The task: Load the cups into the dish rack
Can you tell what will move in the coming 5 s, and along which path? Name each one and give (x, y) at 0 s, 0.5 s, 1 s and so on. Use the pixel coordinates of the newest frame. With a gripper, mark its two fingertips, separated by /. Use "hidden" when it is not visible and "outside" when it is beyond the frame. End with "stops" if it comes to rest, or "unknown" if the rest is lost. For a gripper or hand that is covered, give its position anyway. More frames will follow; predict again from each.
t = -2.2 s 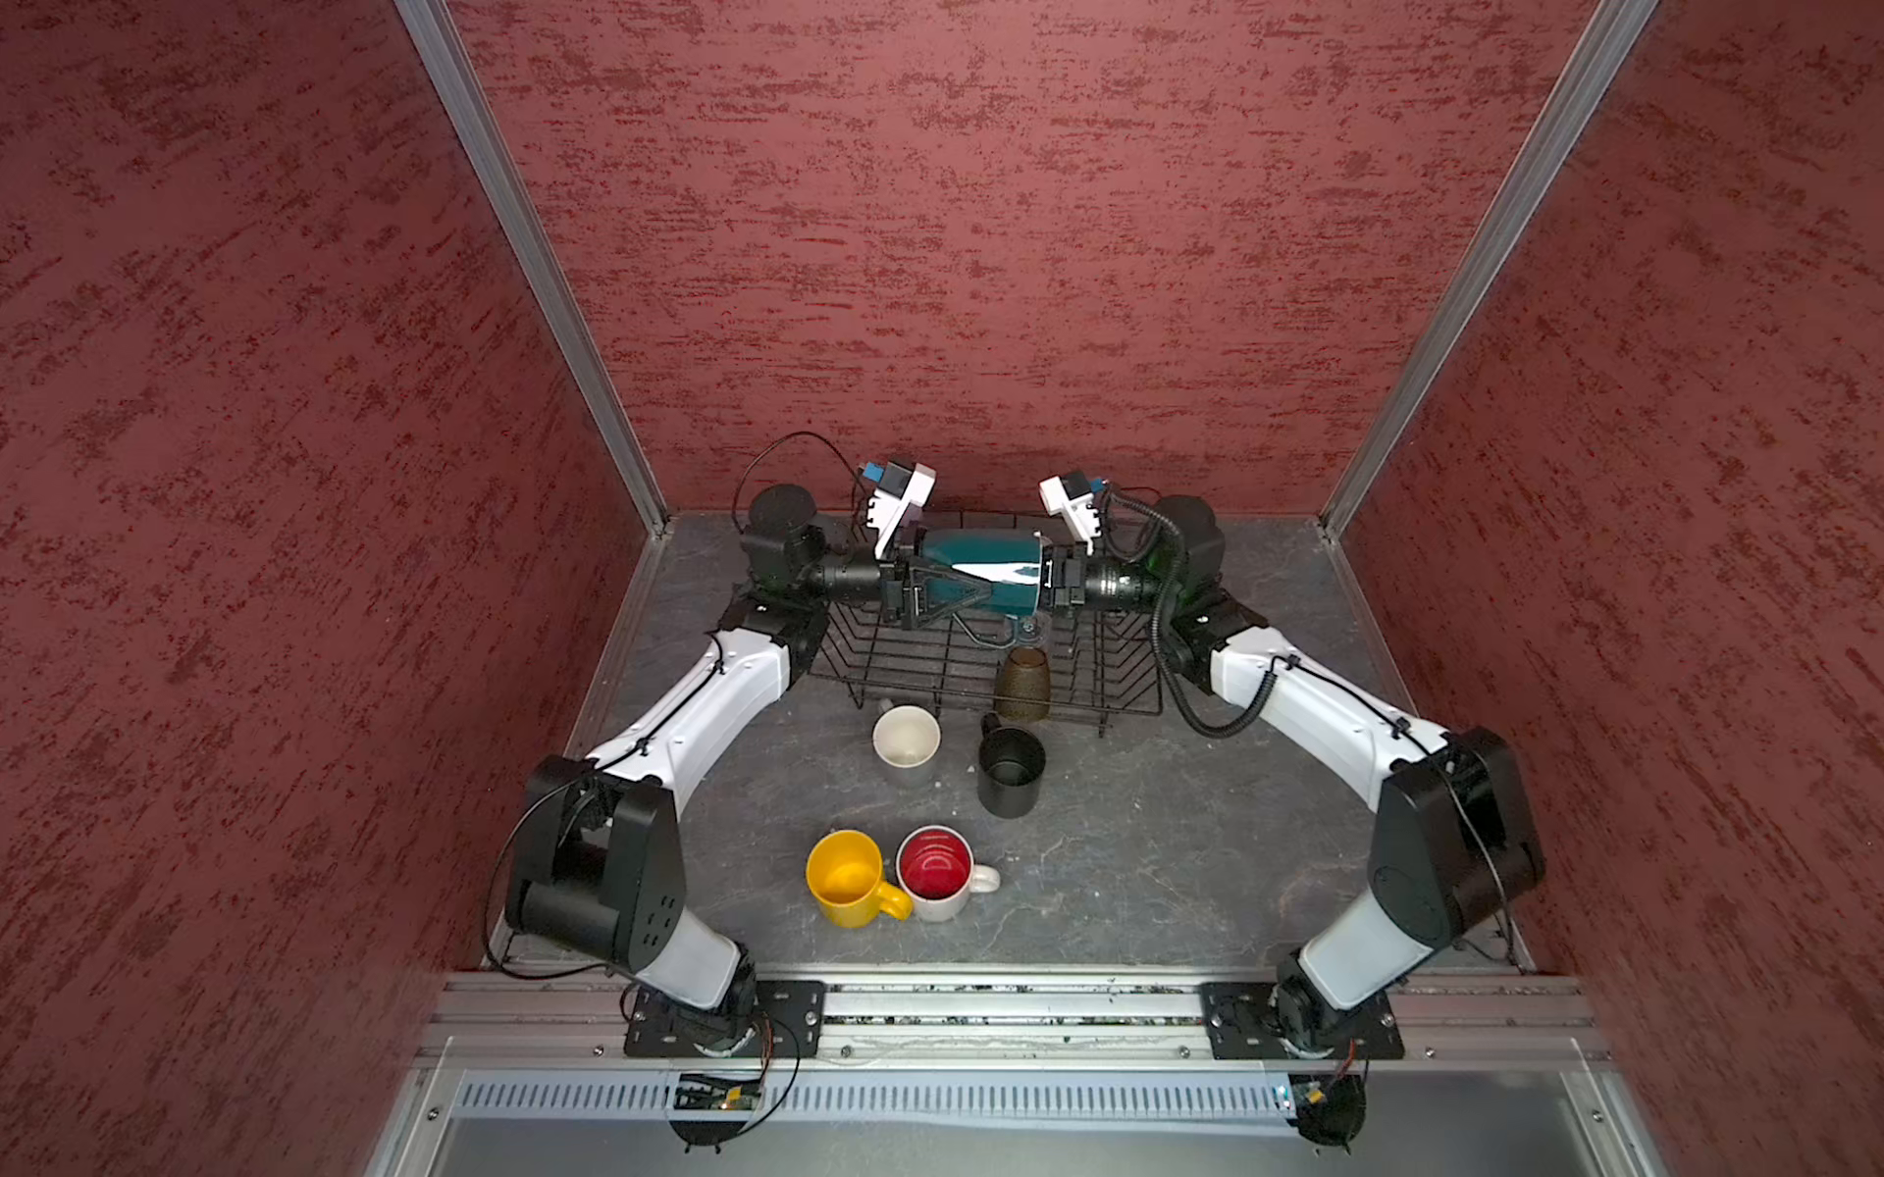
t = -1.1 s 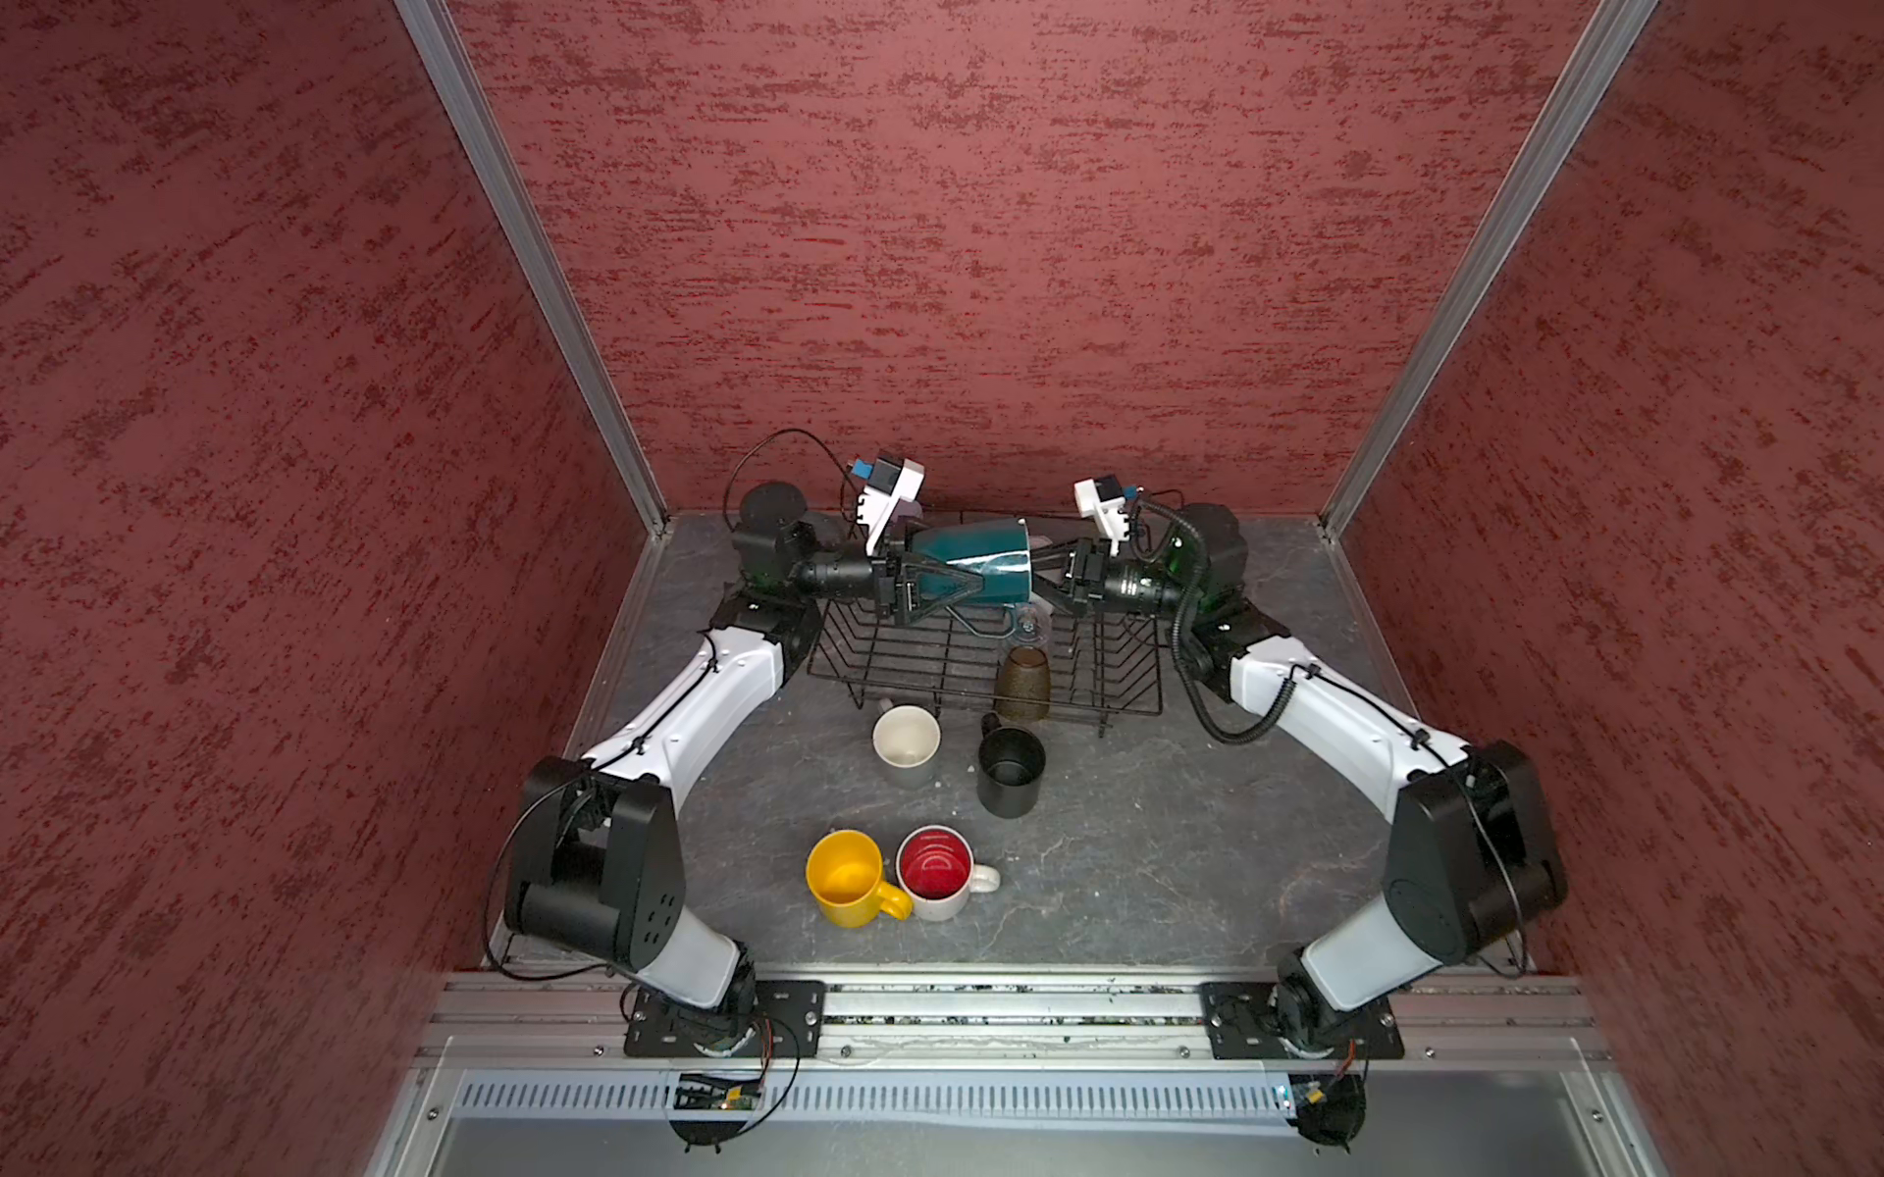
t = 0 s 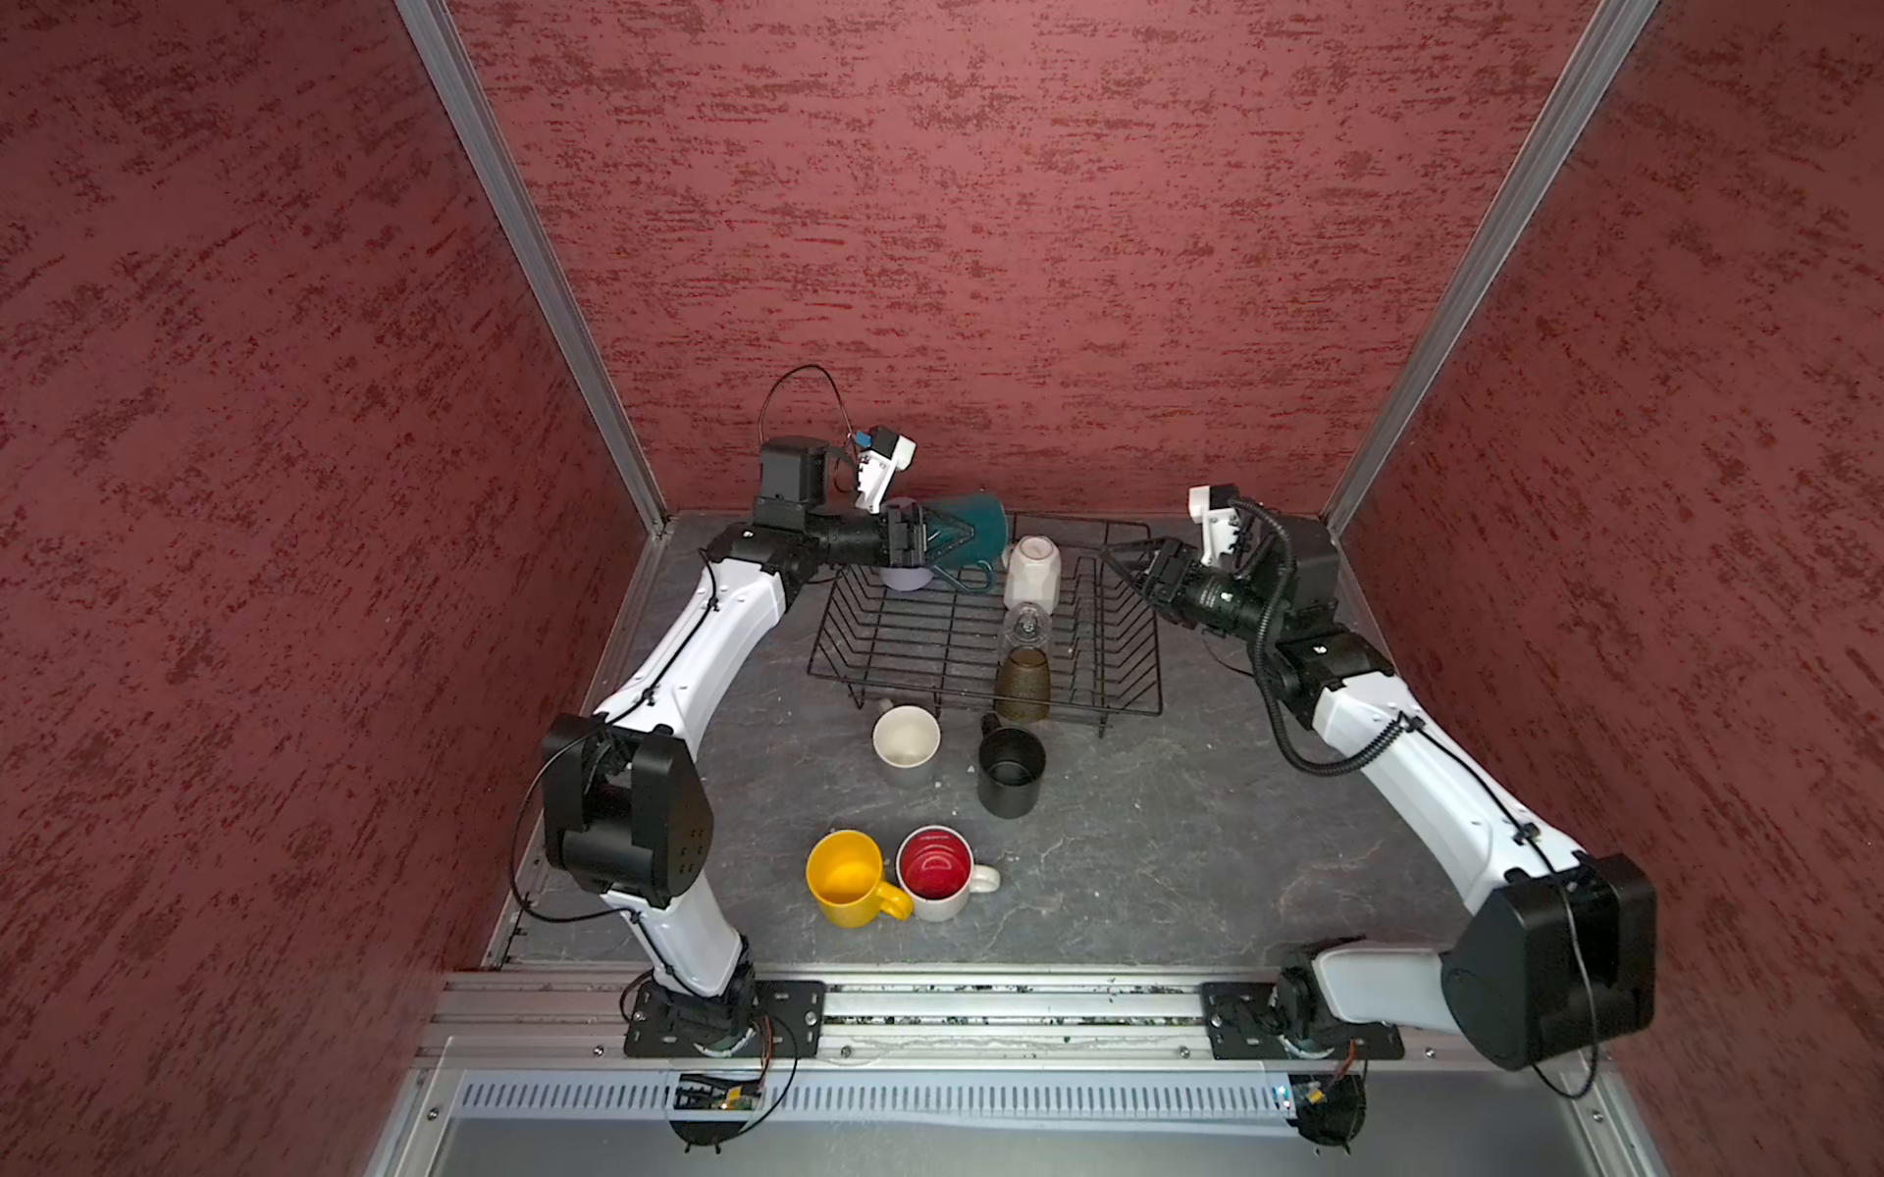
teal mug: (966, 533) (954, 536) (946, 546) (932, 566) (910, 597) (900, 626) stops
robot's left gripper: (938, 533)/(969, 533) (919, 530)/(960, 524) (918, 530)/(966, 528) (905, 553)/(957, 556) (878, 575)/(929, 579) (880, 621)/(930, 625) stops
robot's right gripper: (1105, 550)/(1121, 566) (1139, 572)/(1183, 593) (1146, 604)/(1195, 624) (1146, 638)/(1196, 658) (1145, 639)/(1195, 659) (1145, 641)/(1195, 661) (1143, 643)/(1193, 663) (1141, 645)/(1190, 665) (1140, 645)/(1190, 665) (1135, 639)/(1180, 659) (1129, 641)/(1172, 662)

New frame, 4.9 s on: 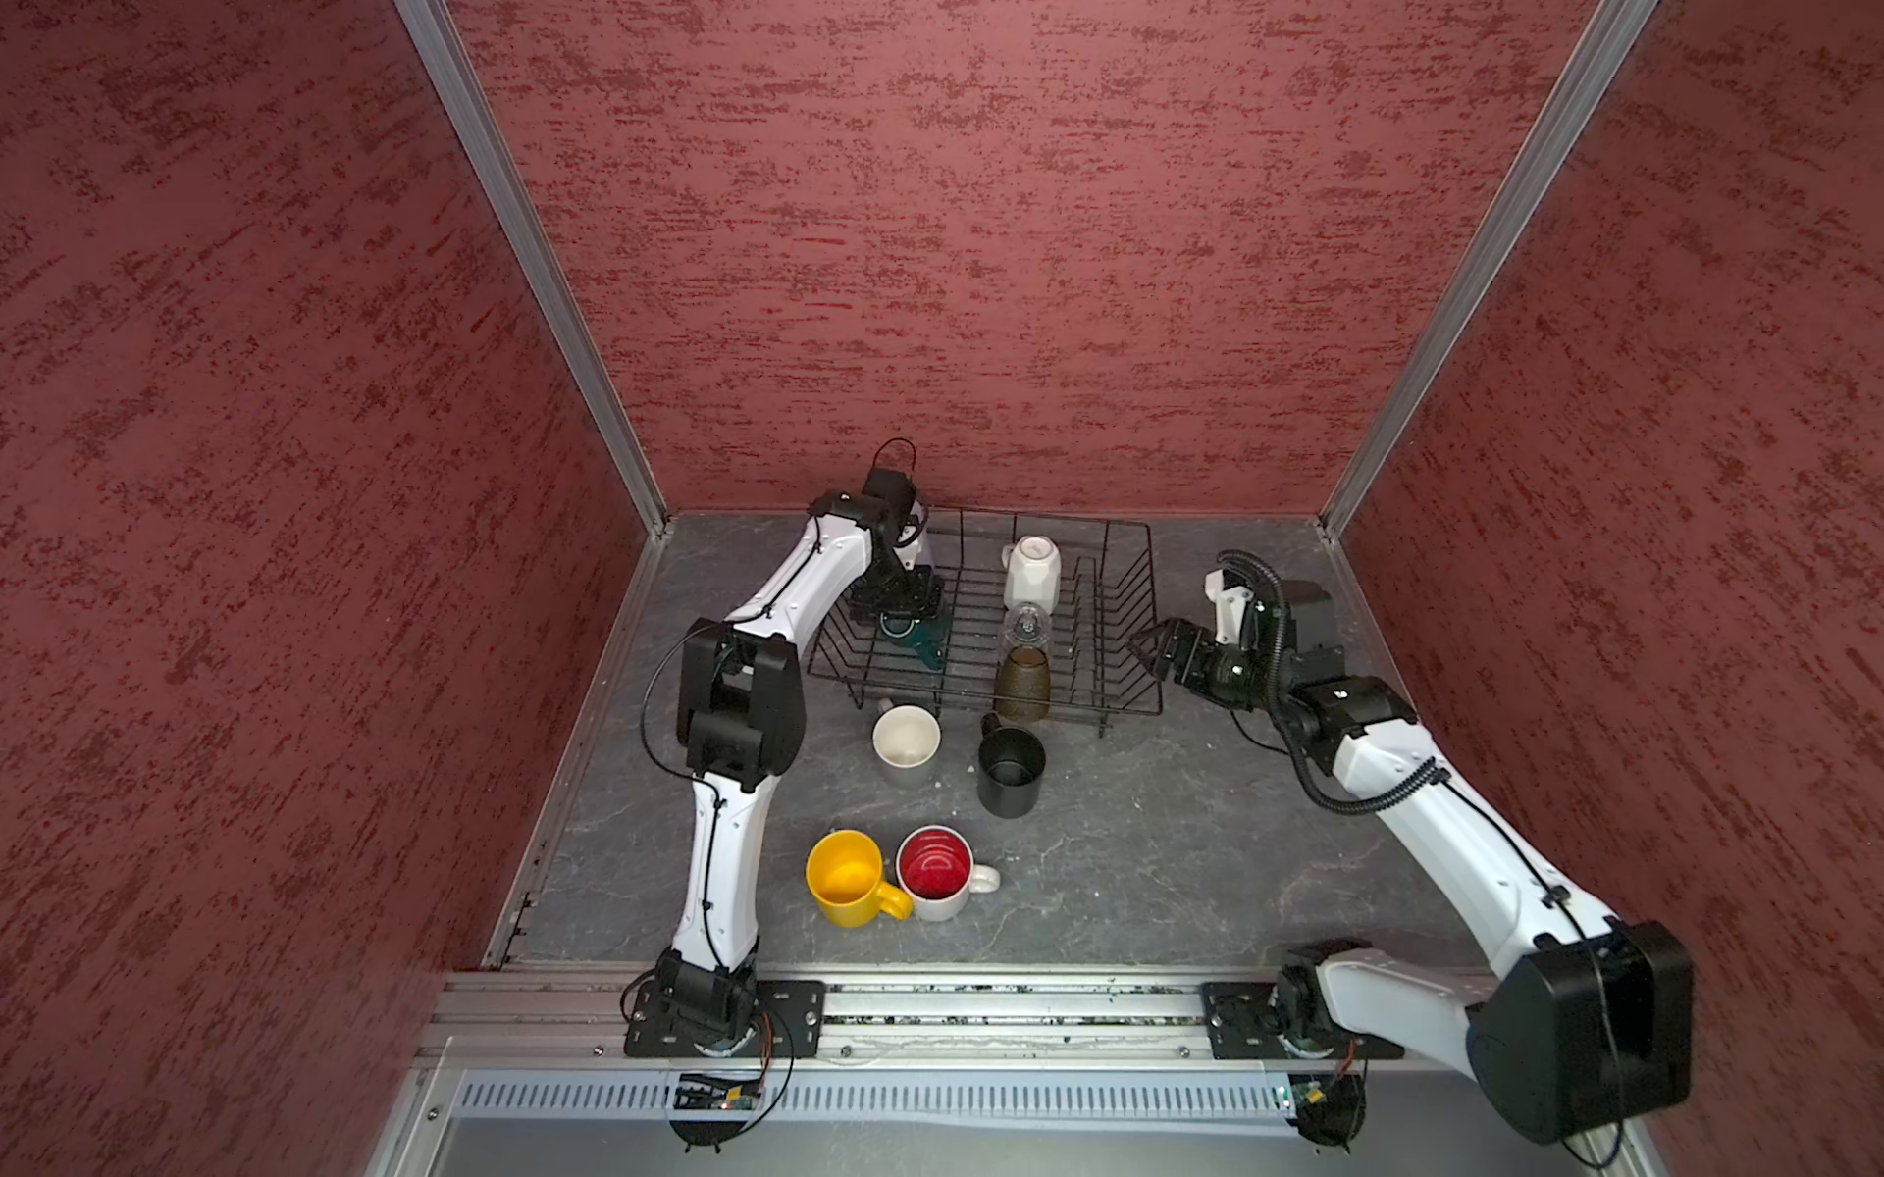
teal mug: (913, 630) (923, 622) (930, 613) (938, 609) (943, 602) (950, 595) (958, 591) stops
robot's left gripper: (890, 620)/(941, 621) (897, 610)/(952, 613) (901, 602)/(950, 605) (912, 598)/(961, 601) (917, 586)/(967, 589) (926, 576)/(979, 580) (934, 563)/(989, 568) (935, 557)/(996, 564) (910, 489)/(979, 496) (838, 493)/(912, 495) (788, 506)/(860, 495)
robot's right gripper: (1129, 641)/(1172, 662) (1127, 641)/(1169, 663) (1127, 641)/(1169, 662) (1128, 645)/(1169, 666) (1129, 651)/(1170, 673) (1128, 650)/(1169, 672) (1128, 649)/(1169, 671) (1130, 645)/(1172, 666) (1101, 664)/(1144, 673) (1041, 751)/(1076, 751) (1018, 745)/(1045, 744)

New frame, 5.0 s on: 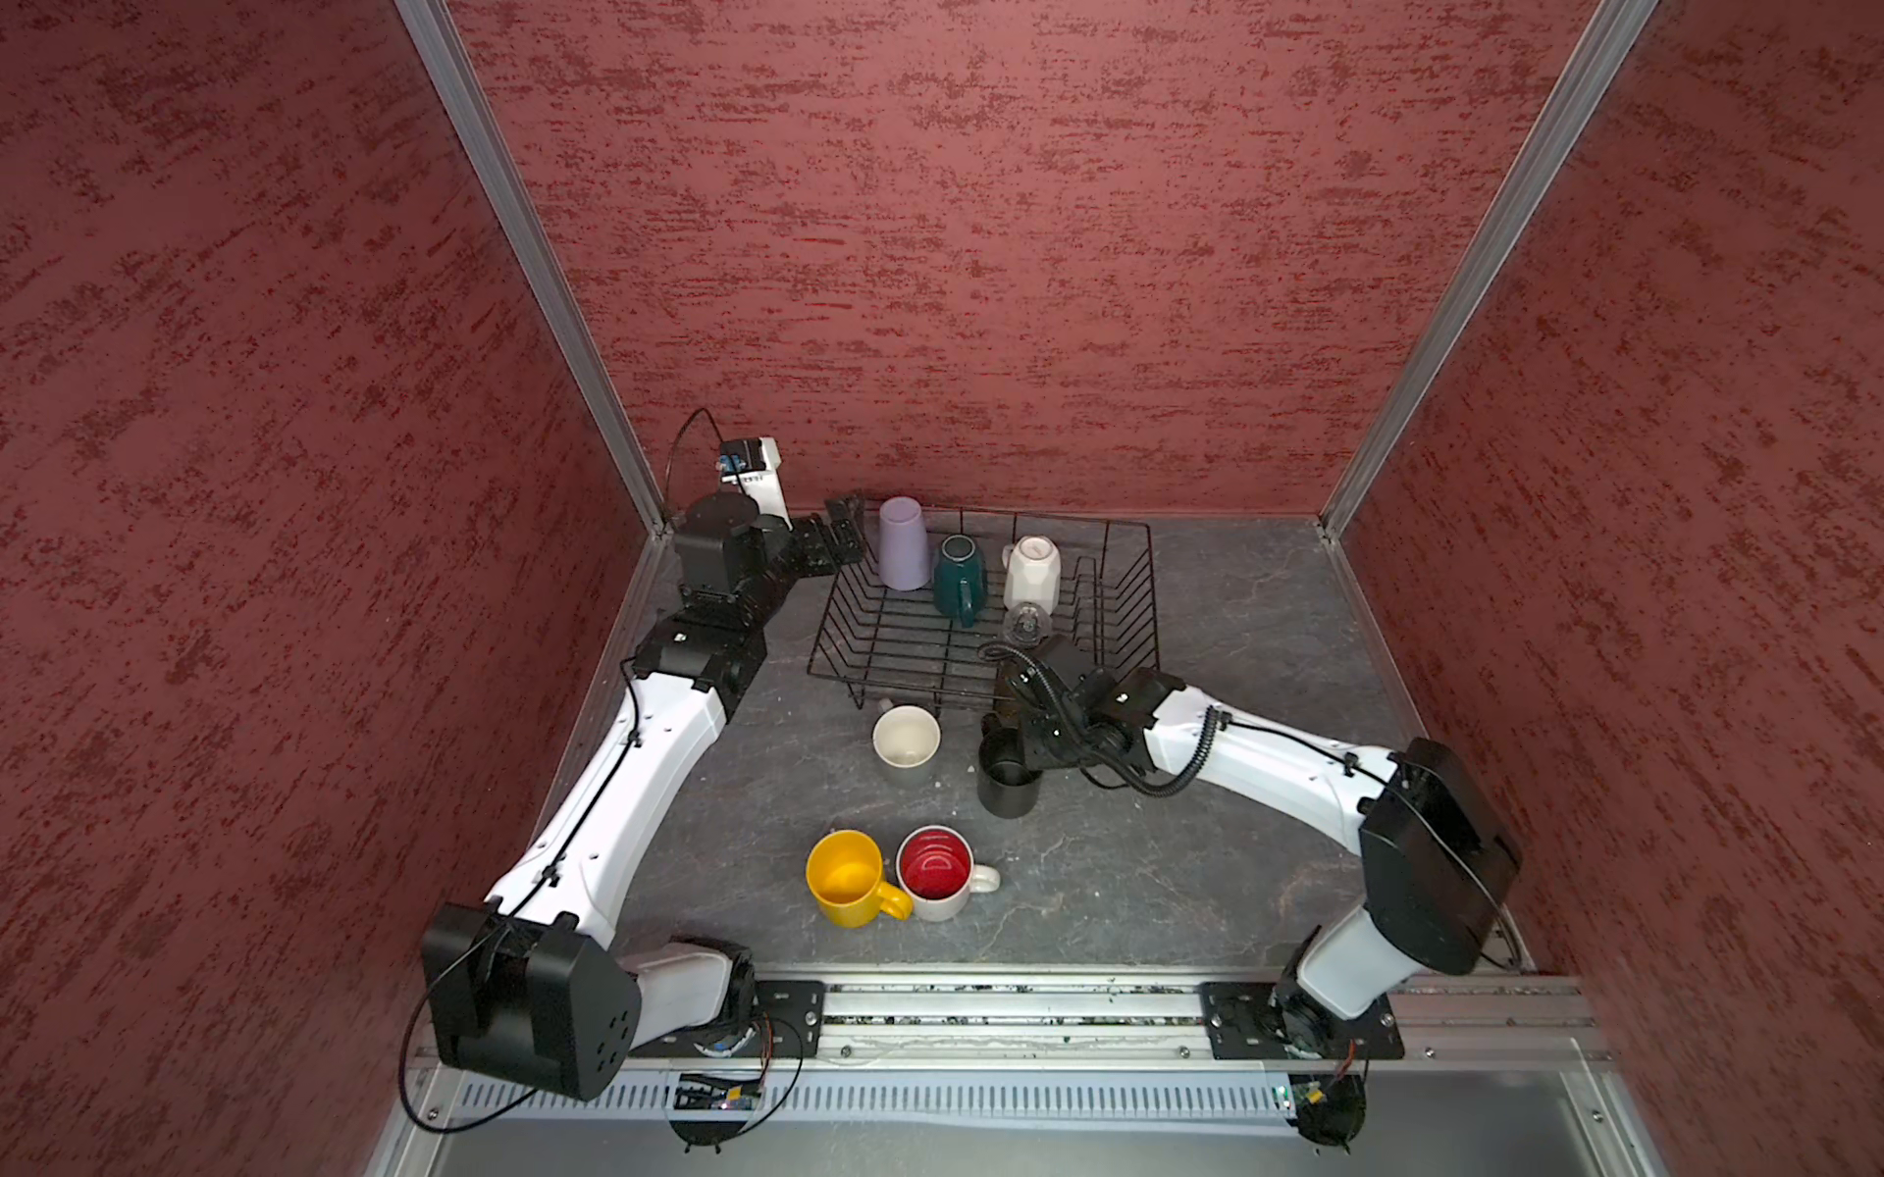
black mug: (1010, 768) (1001, 768) (996, 768) (1021, 773) (1046, 732) (1064, 635) (1064, 571) (1050, 569) stops
robot's left gripper: (788, 506)/(861, 496) (788, 509)/(859, 497) (780, 508)/(850, 494) (781, 508)/(848, 492) (784, 505)/(846, 487) (829, 520)/(872, 502) (926, 528)/(938, 510) (989, 540)/(988, 529) (1014, 558)/(1010, 548) (1026, 563)/(1021, 553) (1033, 559)/(1028, 551)
robot's right gripper: (1021, 746)/(1049, 745) (1021, 749)/(1033, 747) (1025, 755)/(1031, 753) (1054, 759)/(1058, 758) (1080, 743)/(1085, 742) (1109, 626)/(1112, 627) (1094, 575)/(1096, 575) (1080, 573)/(1081, 573) stops

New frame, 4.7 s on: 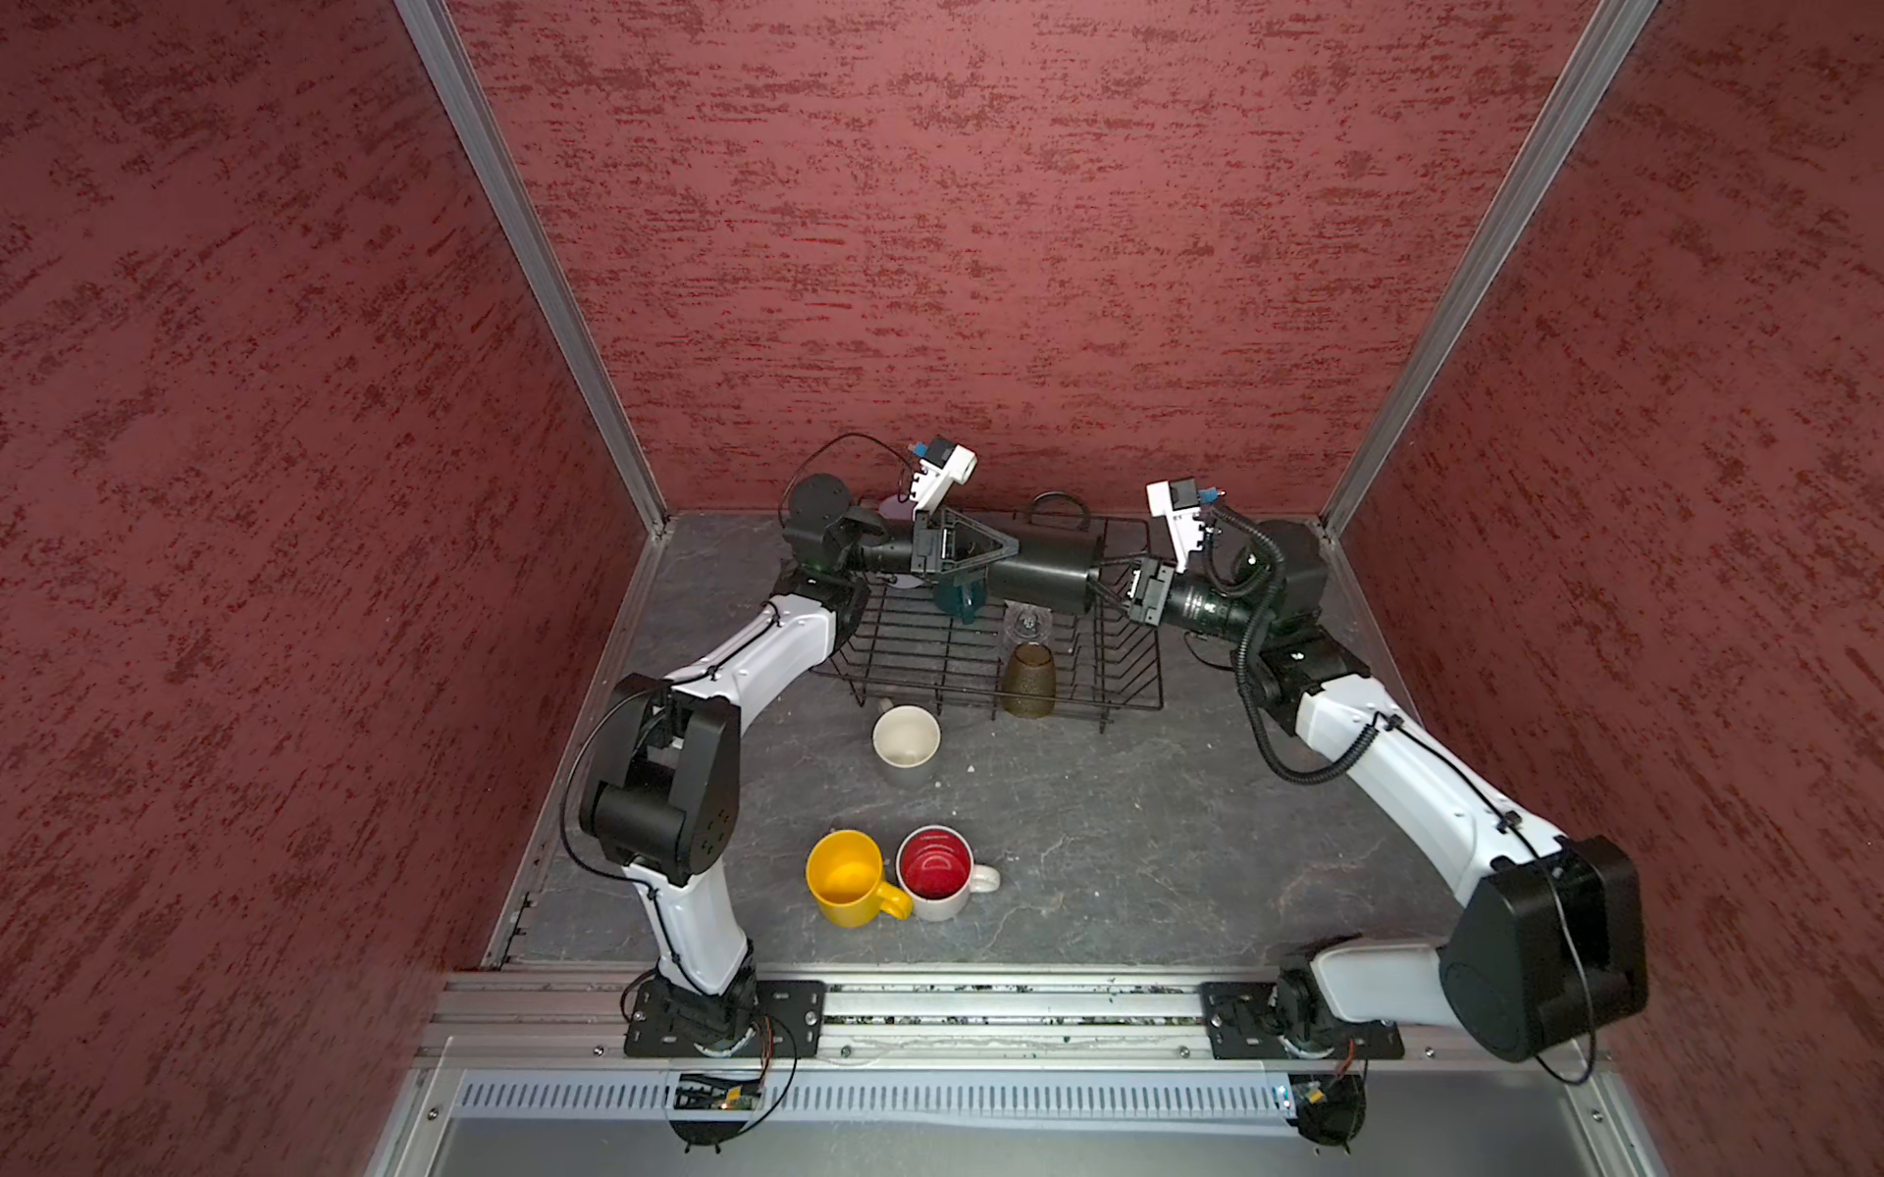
robot's left gripper: (1022, 559)/(1017, 549) (1040, 557)/(1034, 550) (1059, 564)/(1054, 557) (1062, 562)/(1057, 553) (1063, 560)/(1059, 550) (1057, 560)/(1068, 544) (1040, 560)/(1072, 548) (1044, 566)/(1086, 561) stops
robot's right gripper: (1074, 566)/(1075, 566) (1072, 560)/(1073, 560) (1070, 556)/(1071, 556) (1072, 555)/(1072, 556) (1075, 555)/(1078, 555) (1112, 547)/(1129, 554) (1167, 568)/(1199, 585) (1158, 631)/(1180, 641) (1143, 661)/(1159, 667) (1140, 677)/(1145, 679) (1127, 683)/(1131, 684)

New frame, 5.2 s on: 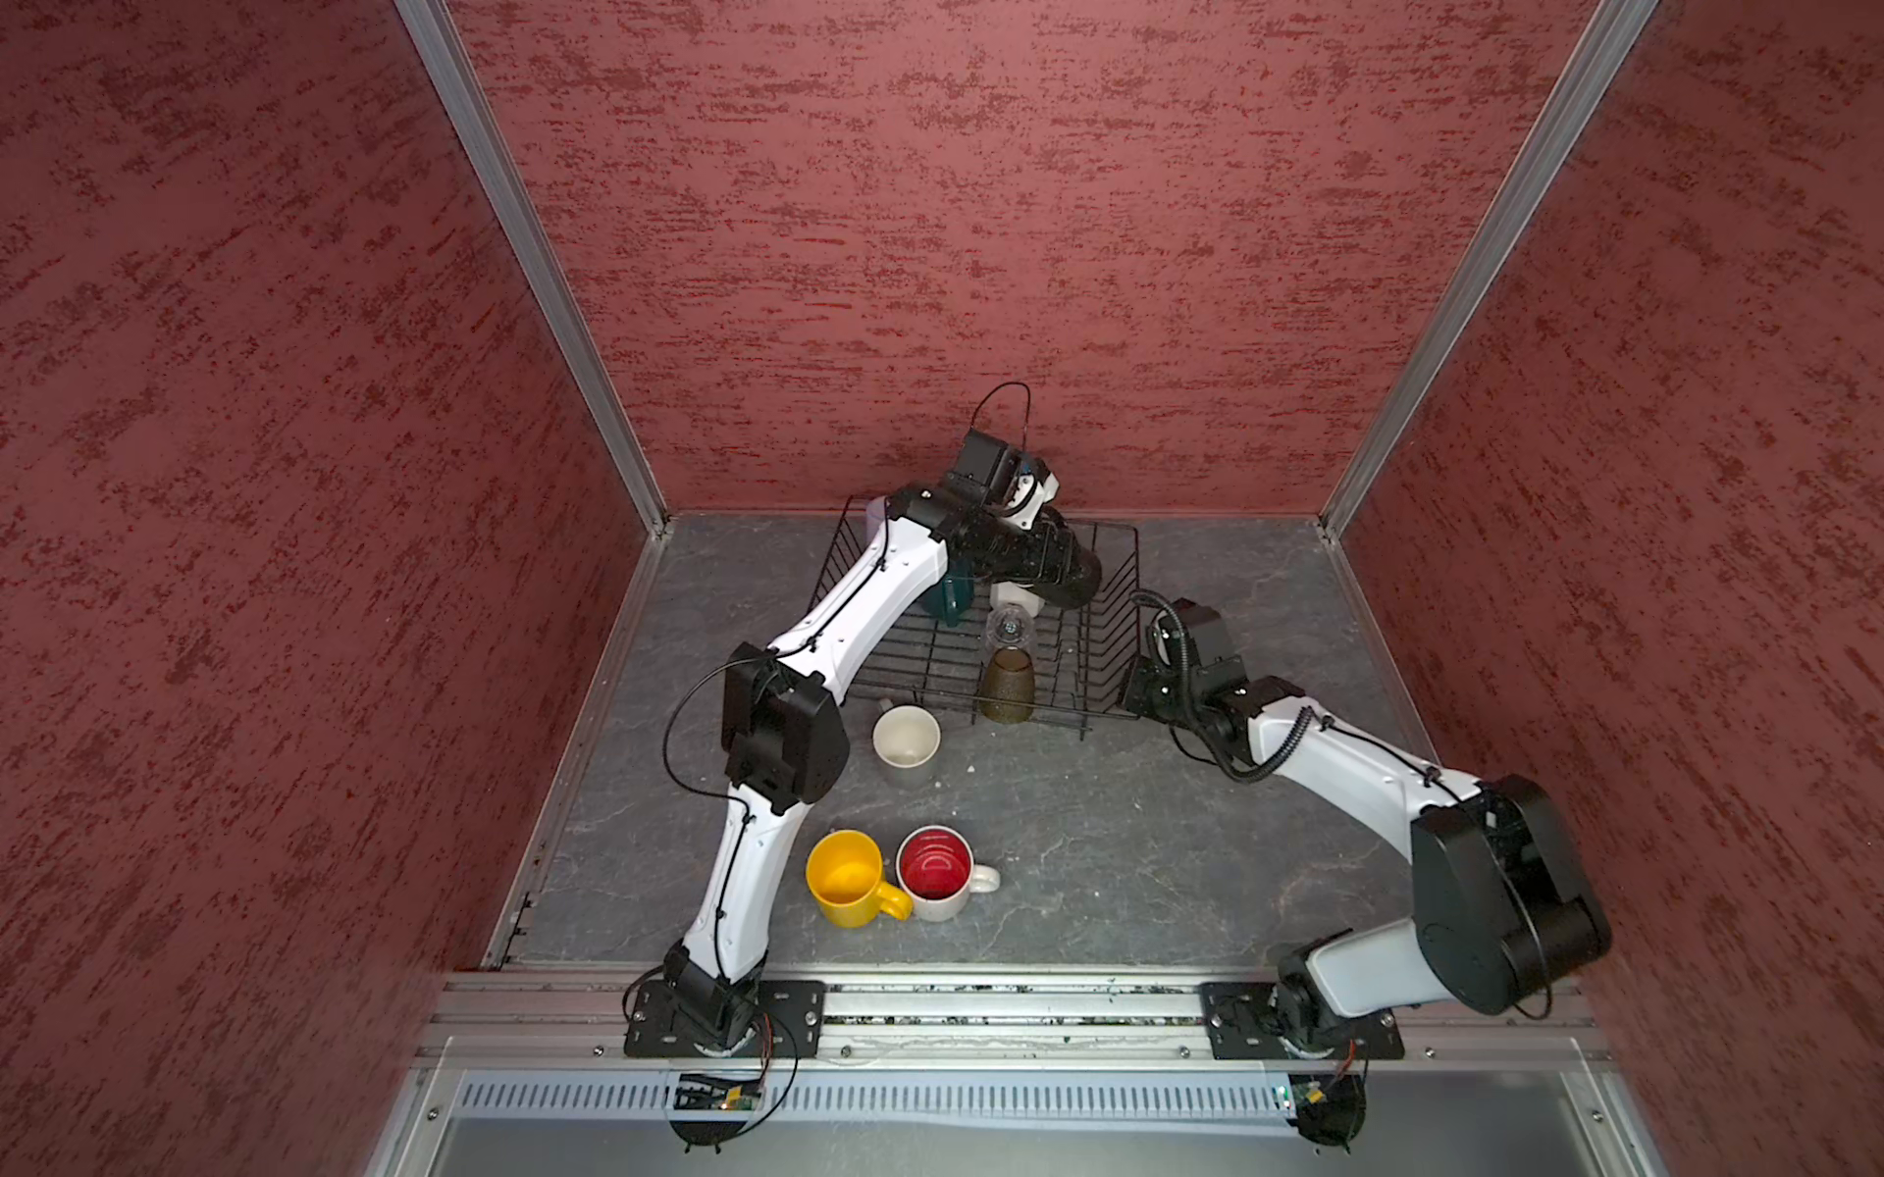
robot's left gripper: (1038, 570)/(1087, 572) (1044, 574)/(1095, 583) (1040, 583)/(1091, 594) (1043, 592)/(1093, 606) stops
robot's right gripper: (1120, 687)/(1123, 688) (1113, 696)/(1116, 697) (1107, 701)/(1110, 703) (1102, 705)/(1106, 706) (1096, 710)/(1103, 712) (1083, 713)/(1101, 718) (1082, 716)/(1103, 721) (1086, 688)/(1132, 704) (1123, 669)/(1169, 694) stops

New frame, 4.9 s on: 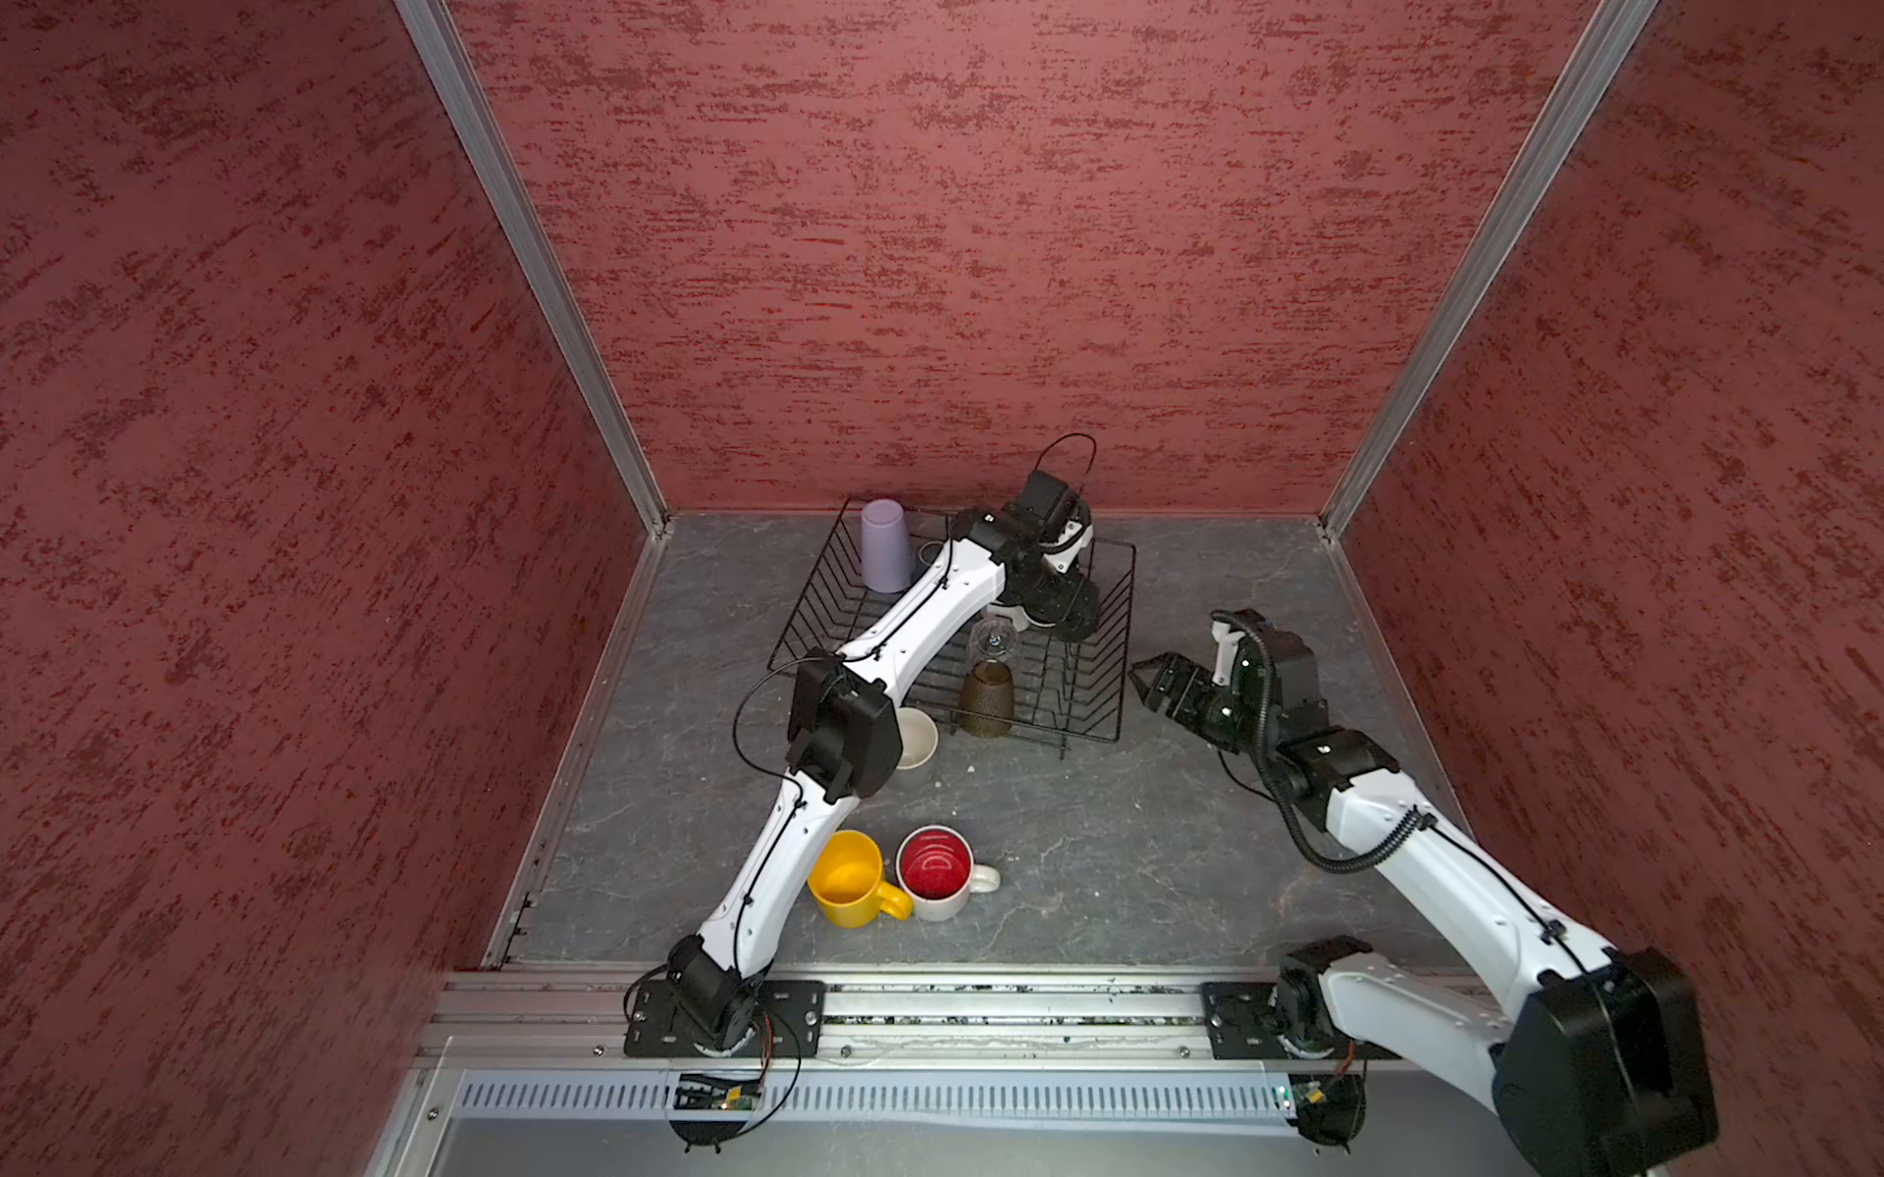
robot's left gripper: (1043, 600)/(1091, 619) (1041, 604)/(1088, 623) (1043, 599)/(1101, 622) (1048, 567)/(1107, 585) (1009, 534)/(1072, 545) (942, 494)/(1006, 496) (899, 518)/(963, 514) (892, 528)/(953, 521) stops
robot's right gripper: (1131, 671)/(1177, 699) (1126, 678)/(1170, 707) (1125, 677)/(1169, 707) (1124, 642)/(1168, 669) (1112, 591)/(1159, 609) (1097, 599)/(1147, 612) (1079, 549)/(1130, 556) (1081, 559)/(1131, 563) (1075, 547)/(1123, 551) (1074, 547)/(1105, 550) (1079, 562)/(1100, 563)

